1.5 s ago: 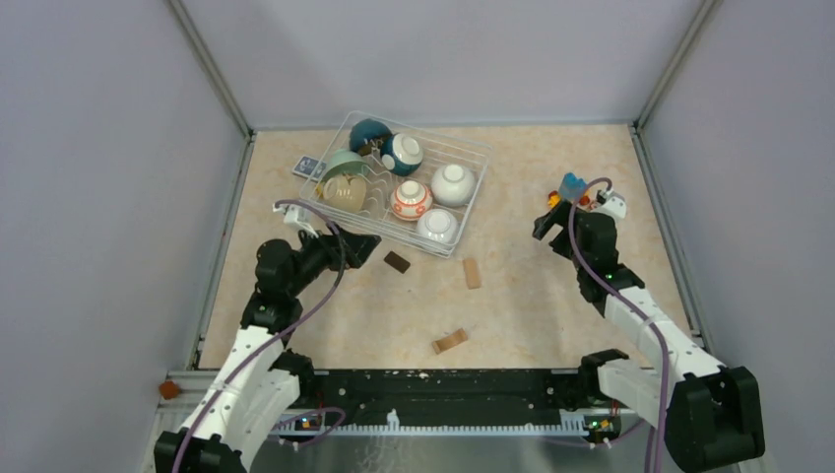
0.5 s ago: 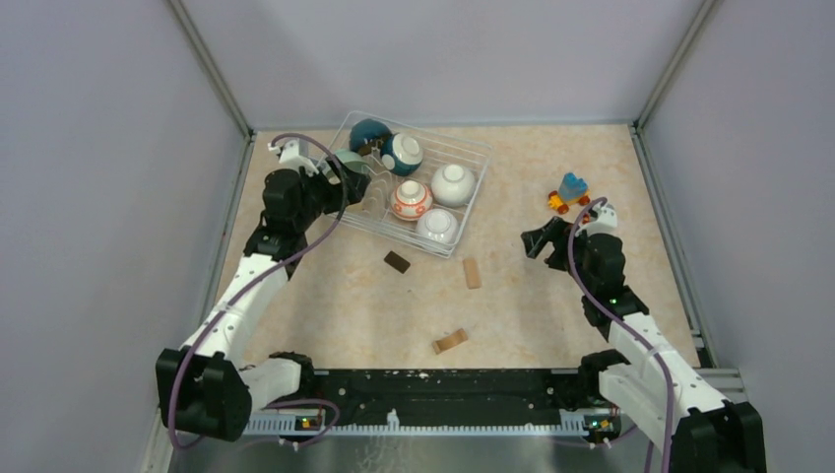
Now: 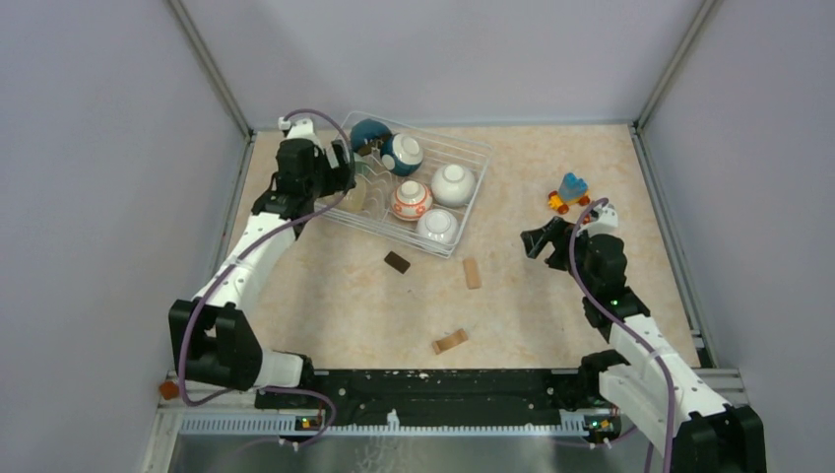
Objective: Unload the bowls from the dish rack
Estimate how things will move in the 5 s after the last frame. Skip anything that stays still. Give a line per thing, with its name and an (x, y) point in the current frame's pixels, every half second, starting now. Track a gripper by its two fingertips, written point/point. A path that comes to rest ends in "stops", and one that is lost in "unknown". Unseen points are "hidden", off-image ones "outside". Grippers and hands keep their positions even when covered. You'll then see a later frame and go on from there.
robot's left gripper: (316, 180)/(351, 172) (345, 152)/(378, 159) (357, 128)/(384, 149) (363, 128)/(379, 147) (361, 127)/(369, 139) (362, 122)/(367, 130) (361, 124)/(365, 130) (360, 126)/(360, 126) (359, 121)/(359, 121) (362, 116)/(362, 116) (361, 112)/(361, 112)

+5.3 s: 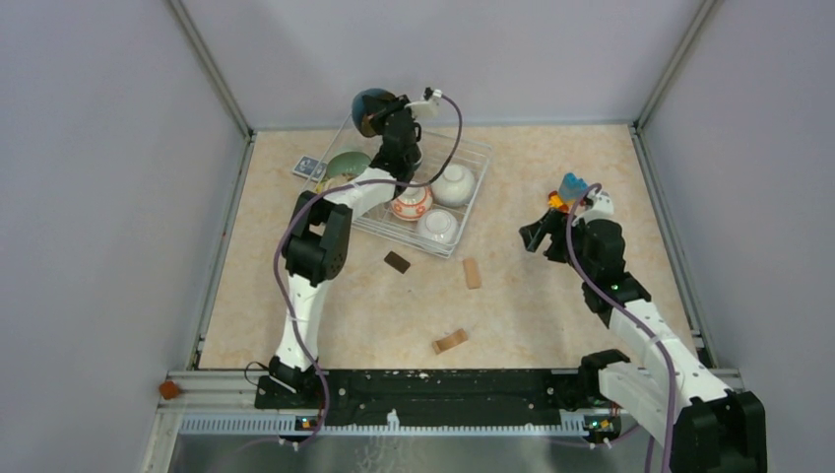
dark blue bowl with olive interior: (374, 112) (407, 118) (456, 156) (472, 174) (488, 191) (499, 200) (504, 207) (520, 207) (524, 200) (521, 192) (519, 187)
robot's left gripper: (366, 99)/(366, 99) (387, 103)/(387, 103) (433, 145)/(433, 145) (458, 172)/(458, 172) (467, 185)/(467, 185) (477, 192)/(477, 192) (481, 190)/(485, 191) (470, 175)/(500, 185) (400, 173)/(432, 175) (353, 179)/(388, 176) (336, 184)/(372, 178)
robot's right gripper: (522, 228)/(551, 235) (525, 227)/(554, 234) (527, 210)/(557, 216) (525, 199)/(548, 200) (507, 189)/(532, 192) (522, 195)/(533, 198) (528, 206)/(529, 206) (548, 217)/(549, 217) (542, 205)/(543, 205) (539, 198)/(540, 199) (529, 173)/(549, 183)

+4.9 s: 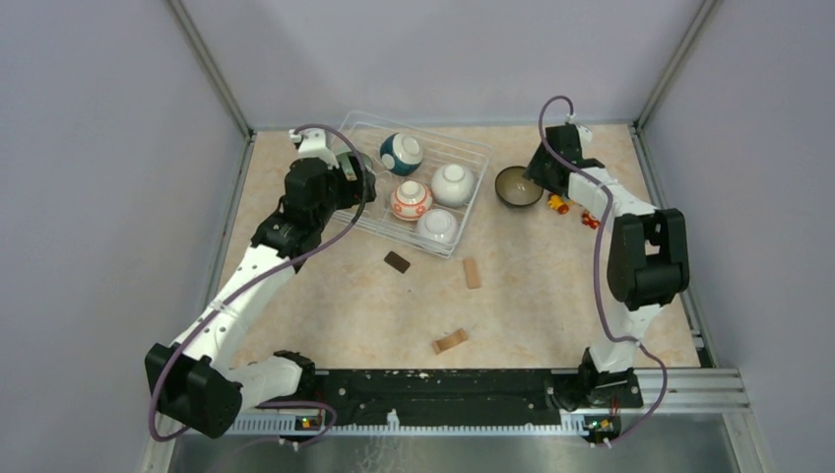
robot's left gripper: (336, 184)/(373, 177) (344, 185)/(378, 177) (355, 184)/(385, 173) (360, 179)/(385, 162) (345, 174)/(366, 152) (330, 177)/(344, 150) (332, 170)/(339, 140) (341, 168)/(343, 139) (346, 158)/(346, 133) (349, 161)/(348, 144) (346, 159)/(345, 146)
robot's right gripper: (530, 176)/(547, 185) (521, 167)/(551, 179) (522, 181)/(551, 191) (522, 194)/(550, 203) (523, 202)/(551, 211) (521, 207)/(548, 214) (521, 208)/(548, 214) (523, 207)/(551, 212) stops

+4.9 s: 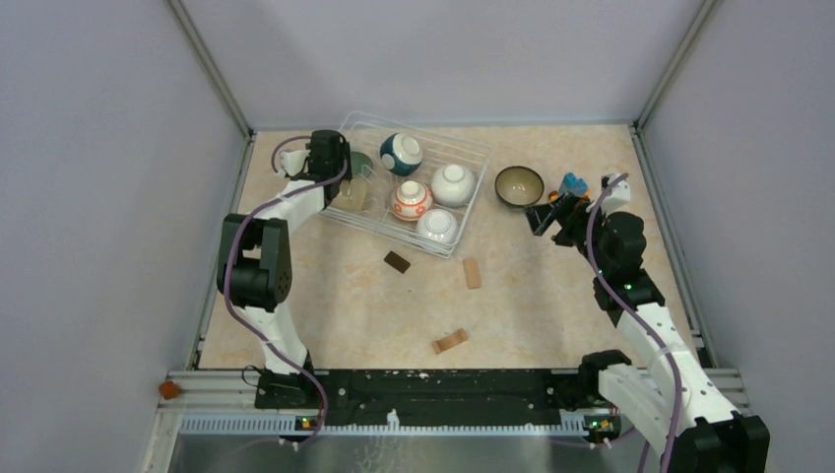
pale green bowl: (350, 169) (350, 169) (350, 167) (347, 151) (341, 135) (346, 118) (353, 108) (407, 146) (459, 184) (474, 197) (474, 201)
robot's left gripper: (347, 159)/(346, 145) (349, 150)/(349, 150) (350, 147)/(350, 147) (350, 144)/(350, 144) (350, 133)/(350, 133) (354, 120)/(354, 120) (360, 112)/(360, 112) (435, 167)/(435, 167) (466, 209)/(466, 209) (475, 233)/(475, 233) (474, 237)/(474, 237)
robot's right gripper: (527, 206)/(555, 213) (526, 206)/(555, 213) (526, 206)/(555, 213) (527, 206)/(555, 212) (528, 205)/(556, 211) (529, 206)/(557, 211) (530, 206)/(558, 211) (527, 208)/(555, 215) (519, 201)/(544, 209) (509, 191)/(537, 200) (494, 187)/(515, 197)

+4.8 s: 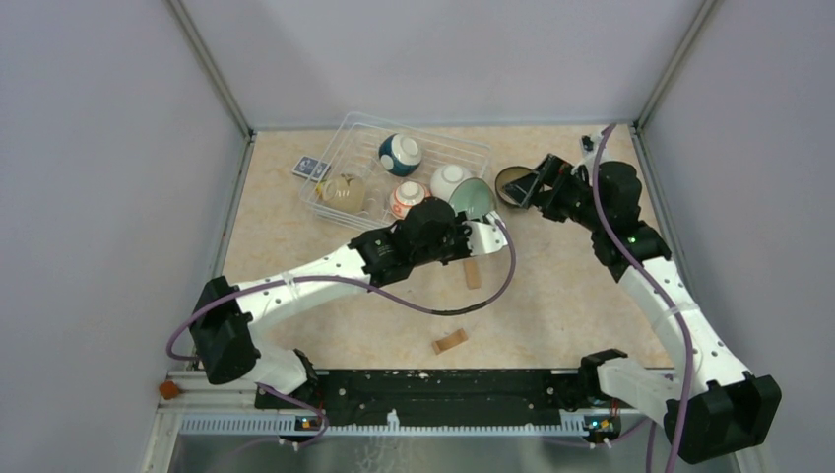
pale green bowl: (472, 200) (477, 203) (481, 206) (495, 216) (511, 232) (505, 250) (502, 251) (505, 251) (512, 250) (524, 252) (524, 251)
robot's left gripper: (473, 235)/(473, 235) (480, 239)/(480, 239) (482, 238)/(482, 238) (482, 218)/(489, 245) (456, 191)/(480, 227) (427, 192)/(459, 220) (411, 194)/(445, 217) (406, 196)/(441, 218) (405, 202)/(441, 223) (405, 206)/(441, 224) (406, 212)/(442, 228)
robot's right gripper: (502, 186)/(527, 196) (488, 195)/(507, 206) (486, 203)/(504, 214) (492, 210)/(507, 221) (510, 227)/(526, 239) (505, 240)/(522, 249) (503, 246)/(520, 252) (508, 247)/(535, 257) (521, 250)/(547, 260) (528, 247)/(550, 257) (539, 258)/(548, 262)

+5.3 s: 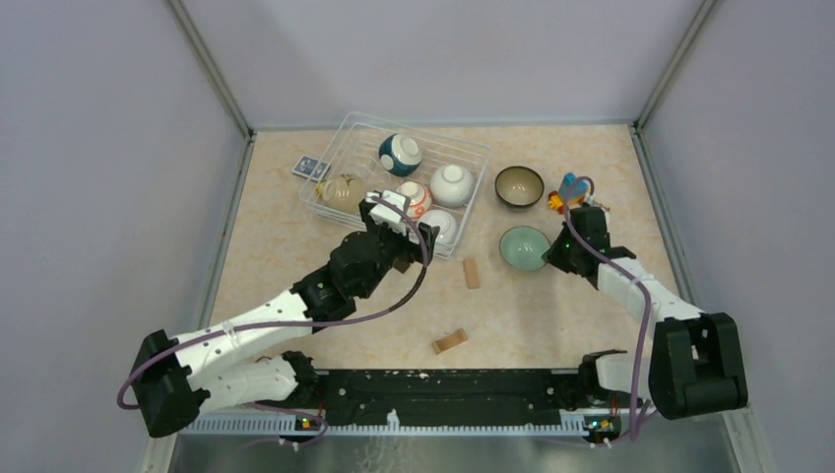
pale green bowl: (524, 247) (556, 220) (577, 198) stops
blue and orange toy: (569, 193) (570, 183) (570, 174) stops
robot's left gripper: (401, 212)/(438, 227) (396, 214)/(434, 228) (394, 213)/(432, 225) (393, 215)/(430, 227) (376, 195)/(414, 200) (370, 164)/(403, 160) (372, 151)/(402, 145) (373, 148)/(400, 140) (378, 160)/(402, 149) (387, 160)/(402, 151) (390, 152)/(403, 147)
robot's right gripper: (547, 256)/(547, 257) (580, 233)/(580, 233) (593, 209)/(593, 209) (590, 192)/(604, 212) (569, 171)/(591, 191) (491, 198)/(514, 202) (492, 215)/(515, 217) (493, 218)/(517, 219) stops

